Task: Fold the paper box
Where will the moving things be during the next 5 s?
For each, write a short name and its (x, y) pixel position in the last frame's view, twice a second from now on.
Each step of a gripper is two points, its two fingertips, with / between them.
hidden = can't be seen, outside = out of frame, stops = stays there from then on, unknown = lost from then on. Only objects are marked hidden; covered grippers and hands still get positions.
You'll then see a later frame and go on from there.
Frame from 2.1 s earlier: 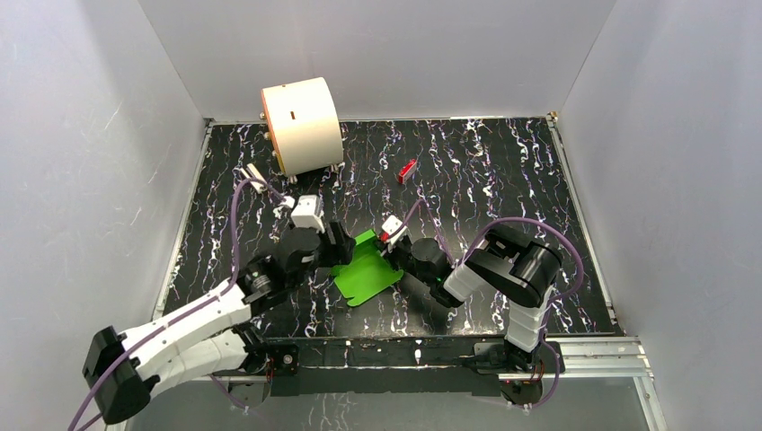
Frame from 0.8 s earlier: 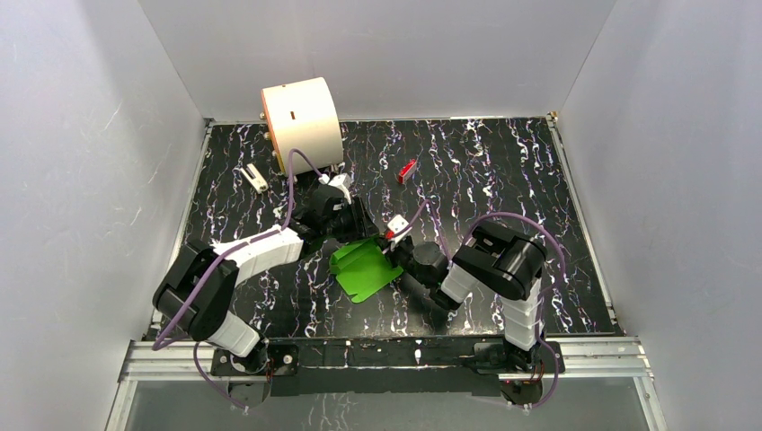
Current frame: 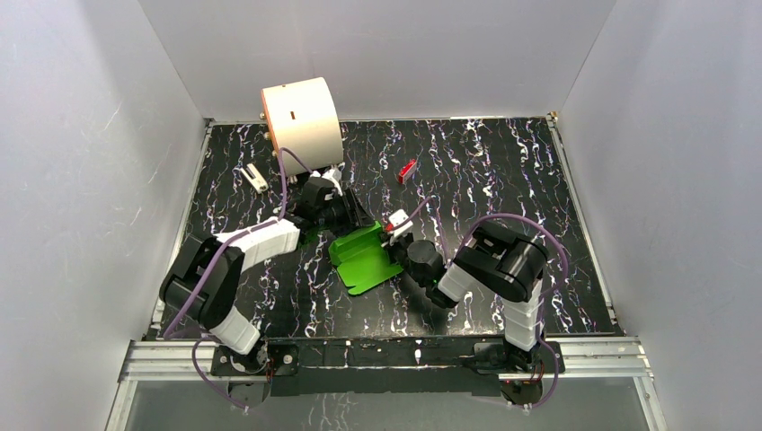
green paper box: (366, 258) (367, 258) (366, 259) (367, 259) (369, 257) (372, 256) (376, 255) (379, 252) stops
robot's right gripper: (379, 231)/(381, 230) (378, 231)/(382, 228) (379, 230)/(382, 228) (382, 228)/(383, 227) (382, 225)/(384, 224) (377, 225)/(381, 222) (373, 225)/(378, 221) (377, 219)/(380, 218) (387, 216)/(390, 215) stops

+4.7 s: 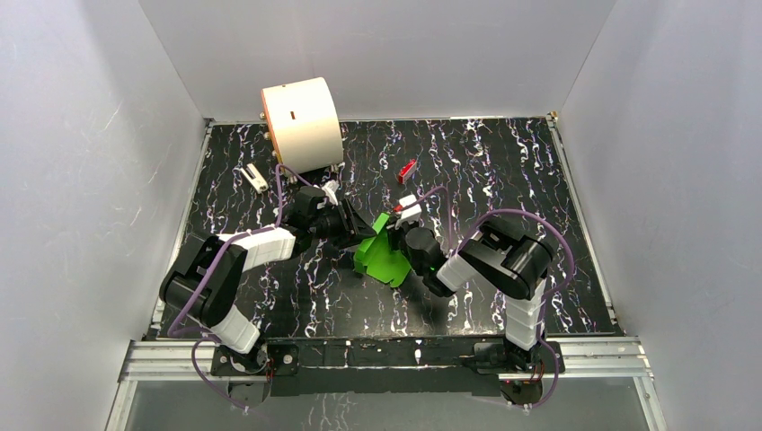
robot's left gripper: (367, 240)/(376, 234) (368, 240)/(377, 234) (357, 235)/(374, 226) (335, 230)/(356, 220) (322, 242)/(345, 233) (320, 239)/(343, 231) (316, 245)/(338, 237) (316, 244)/(339, 237) (316, 243)/(339, 237) (317, 242)/(341, 239) (328, 246)/(348, 246)
robot's right gripper: (385, 219)/(388, 218) (388, 218)/(391, 217) (399, 219)/(402, 218) (400, 222)/(412, 219) (392, 228)/(408, 212) (381, 225)/(390, 201) (397, 221)/(405, 205) (388, 216)/(396, 205) (389, 214)/(391, 213) (400, 217)/(400, 217) (411, 225)/(411, 225)

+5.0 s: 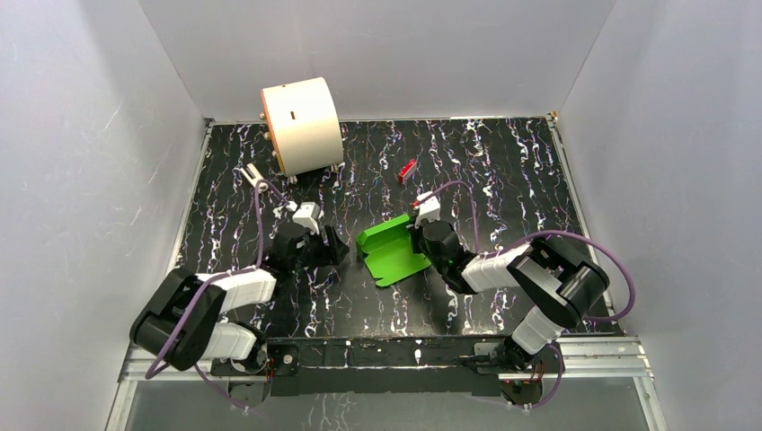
robot's left gripper: (329, 247)/(348, 247) (344, 245)/(359, 249) (356, 245)/(365, 249) (367, 248)/(376, 252) (365, 242)/(377, 246) (351, 227)/(370, 234) (331, 228)/(344, 229) (344, 233)/(356, 237) (353, 239)/(361, 243) (359, 242)/(369, 247) (362, 243)/(373, 250)

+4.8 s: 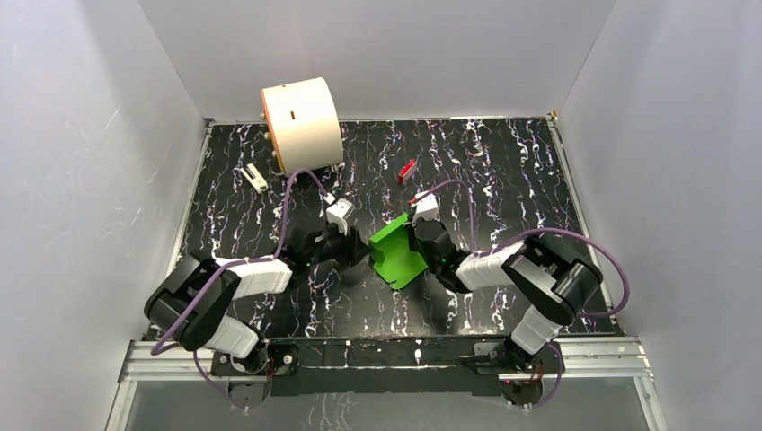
robot's left gripper: (361, 243)/(371, 249) (366, 246)/(370, 248) (366, 244)/(372, 247) (369, 243)/(377, 248) (362, 236)/(371, 240) (356, 232)/(365, 235) (356, 233)/(365, 235) (355, 232)/(364, 235) (341, 207)/(351, 210) (343, 212)/(353, 213) (357, 220)/(364, 222)
robot's right gripper: (411, 224)/(411, 224) (411, 224)/(411, 224) (413, 224)/(413, 224) (412, 223)/(412, 223) (409, 227)/(412, 226) (399, 231)/(419, 215) (391, 225)/(401, 203) (392, 233)/(396, 221) stops

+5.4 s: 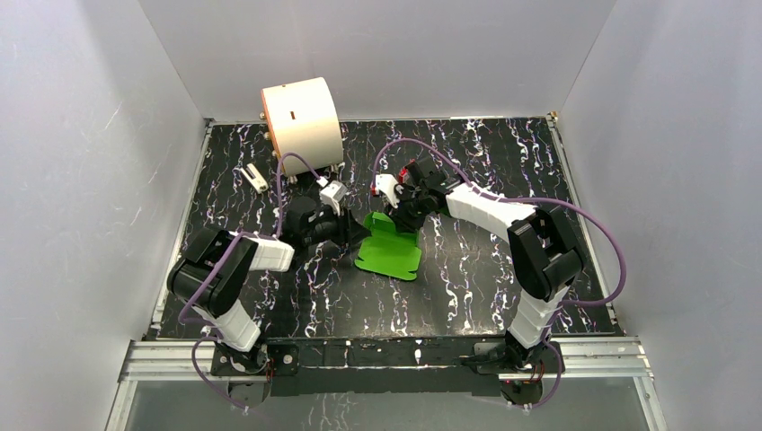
robot's left gripper: (365, 228)/(371, 232) (368, 227)/(372, 229) (366, 226)/(368, 226) (365, 227)/(367, 228) (363, 223)/(366, 223) (350, 212)/(354, 213) (353, 208)/(360, 209) (368, 215)/(374, 218) (372, 227)/(377, 230) (376, 230)/(380, 233) (372, 227)/(376, 228)
robot's right gripper: (397, 230)/(399, 224) (397, 230)/(399, 223) (395, 236)/(403, 214) (405, 242)/(414, 223) (415, 234)/(421, 222) (420, 228)/(421, 226) (418, 229)/(419, 227) (415, 229)/(416, 227) (413, 228)/(414, 225) (411, 227)/(411, 225) (407, 226)/(407, 224)

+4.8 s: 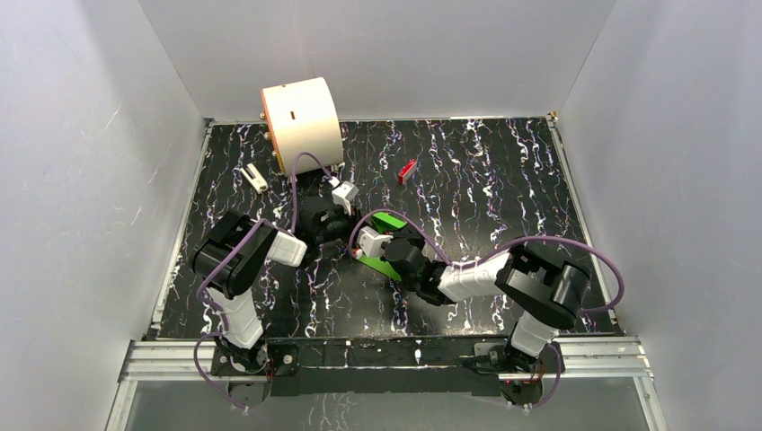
robot's left gripper: (375, 228)/(378, 230) (367, 224)/(373, 226) (371, 219)/(376, 222) (375, 214)/(379, 216) (377, 210)/(380, 212) (377, 210)/(380, 211) (378, 211)/(381, 212) (379, 211)/(381, 212) (379, 209)/(381, 210) stops
robot's right gripper: (407, 226)/(408, 224) (406, 226)/(407, 224) (405, 226)/(406, 224) (405, 224)/(406, 222) (405, 225)/(406, 222) (389, 240)/(399, 223) (389, 198)/(405, 188) (380, 207)/(389, 203) stops

